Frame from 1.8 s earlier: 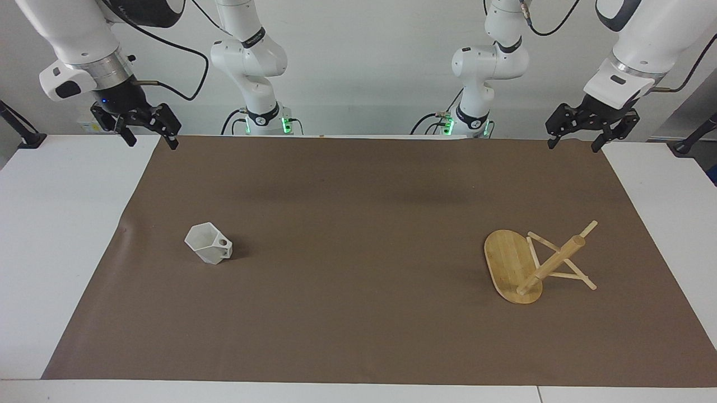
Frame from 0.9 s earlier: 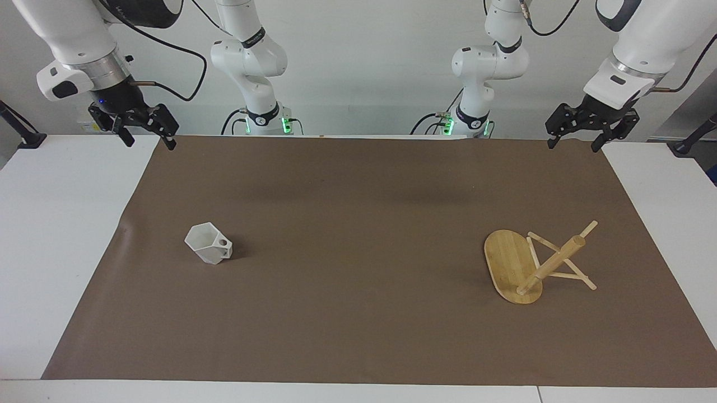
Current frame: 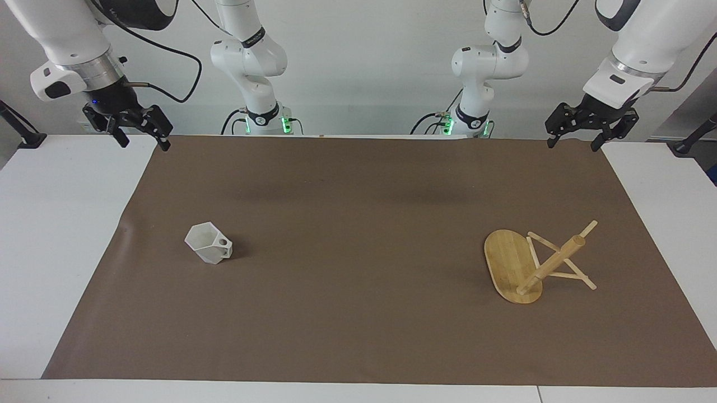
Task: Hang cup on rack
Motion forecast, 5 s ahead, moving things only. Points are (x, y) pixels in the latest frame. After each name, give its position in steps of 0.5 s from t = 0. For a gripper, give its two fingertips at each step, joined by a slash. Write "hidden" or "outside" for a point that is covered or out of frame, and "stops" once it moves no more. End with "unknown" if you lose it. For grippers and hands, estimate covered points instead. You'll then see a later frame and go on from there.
white hexagonal cup: (208, 243) (208, 243) (208, 243) (208, 243) (208, 243) (208, 243) (208, 243) (208, 243) (209, 244) (223, 245) (255, 241)
robot's right gripper: (127, 145)/(165, 148) (126, 161)/(164, 165) (138, 205)/(174, 209) (157, 230)/(189, 234) (171, 230)/(202, 234) (168, 233)/(197, 240) (172, 237)/(193, 243) (182, 239)/(199, 243) (189, 241)/(193, 242) (196, 242)/(198, 242) (239, 243)/(240, 243)

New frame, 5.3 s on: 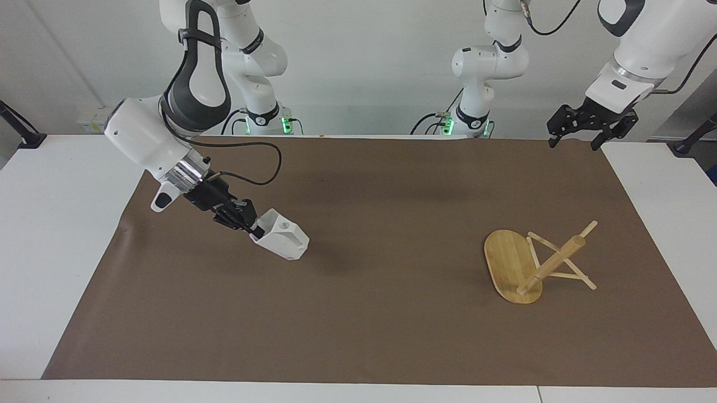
white hexagonal cup: (280, 235) (317, 211) (369, 191) (414, 180) (436, 170) (444, 165) stops
robot's left gripper: (554, 144)/(594, 146) (541, 147)/(580, 155) (512, 145)/(546, 167) (476, 152)/(499, 181) (469, 176)/(485, 205) (464, 178)/(479, 208) (460, 173)/(477, 204) (457, 170)/(472, 201) (453, 166)/(468, 198) (449, 161)/(464, 192) (447, 162)/(460, 191)
robot's right gripper: (260, 236)/(260, 236) (297, 218)/(297, 218) (345, 200)/(346, 200) (394, 190)/(395, 189) (416, 180)/(417, 179) stops

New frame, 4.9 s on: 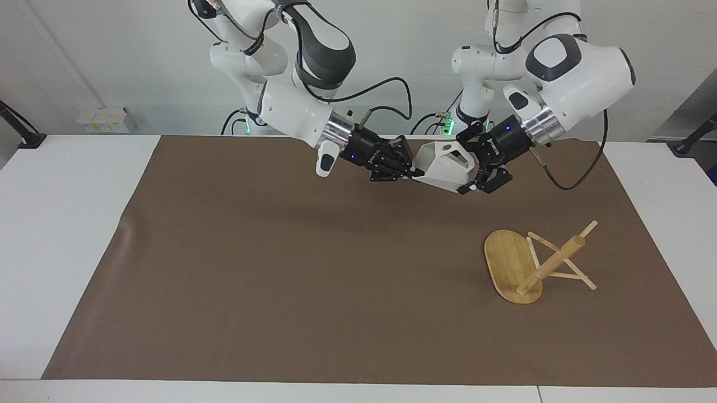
white hexagonal cup: (444, 167) (442, 167) (440, 171) (443, 178) (451, 190) (464, 208) (473, 217) (490, 220) (504, 224) (510, 227) (514, 233)
robot's left gripper: (447, 161)/(461, 191) (447, 165)/(459, 190) (447, 166)/(460, 190) (449, 167)/(462, 191) (456, 181)/(472, 204) (468, 196)/(489, 215) (470, 198)/(493, 214) (481, 202)/(506, 215) (494, 205)/(520, 215) (497, 210)/(523, 219) (499, 216)/(525, 225)
robot's right gripper: (421, 178)/(422, 177) (421, 178)/(422, 177) (413, 186)/(425, 174) (402, 190)/(425, 167) (371, 213)/(399, 191) (308, 216)/(342, 199) (249, 191)/(285, 182) (208, 168)/(246, 168) (169, 156)/(205, 161) (154, 155)/(191, 160) (156, 151)/(192, 156)

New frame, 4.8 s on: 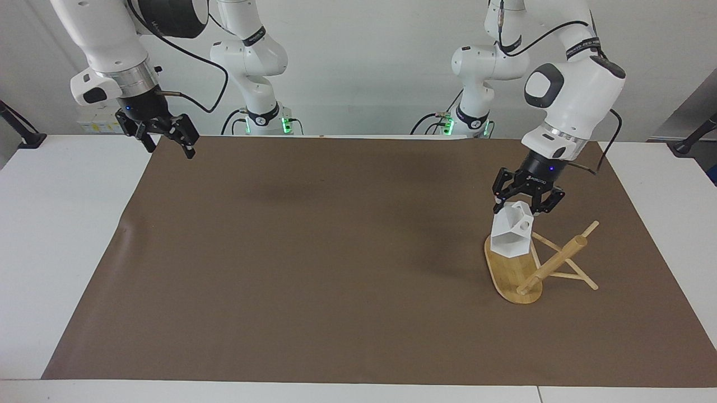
white hexagonal cup: (512, 229) (516, 238) (517, 244) (520, 249) (523, 251) (527, 253) (529, 253) (532, 259) stops
robot's left gripper: (498, 212)/(524, 221) (499, 221)/(525, 228) (499, 228)/(524, 234) (502, 232)/(526, 237) (505, 235)/(526, 239) (508, 235)/(528, 239) (509, 235)/(529, 239) (512, 232)/(539, 237) (523, 221)/(555, 227) (532, 193)/(569, 199) (549, 161)/(591, 166)
robot's right gripper: (153, 150)/(190, 156) (145, 151)/(181, 155) (140, 142)/(178, 146) stops

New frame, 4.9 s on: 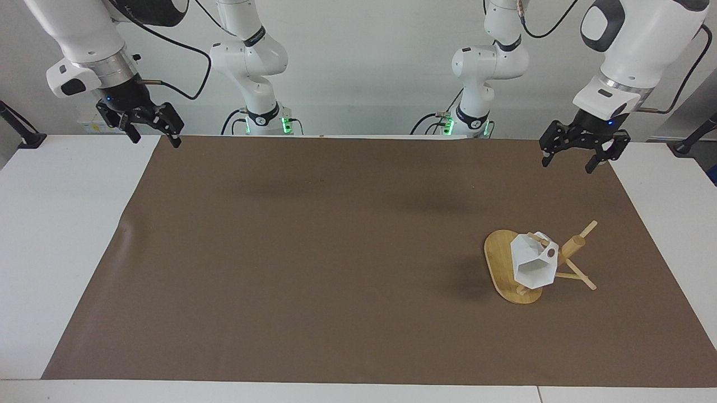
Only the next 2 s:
robot's left gripper: (546, 164)/(587, 170) (556, 148)/(598, 153) (554, 145)/(597, 151) stops

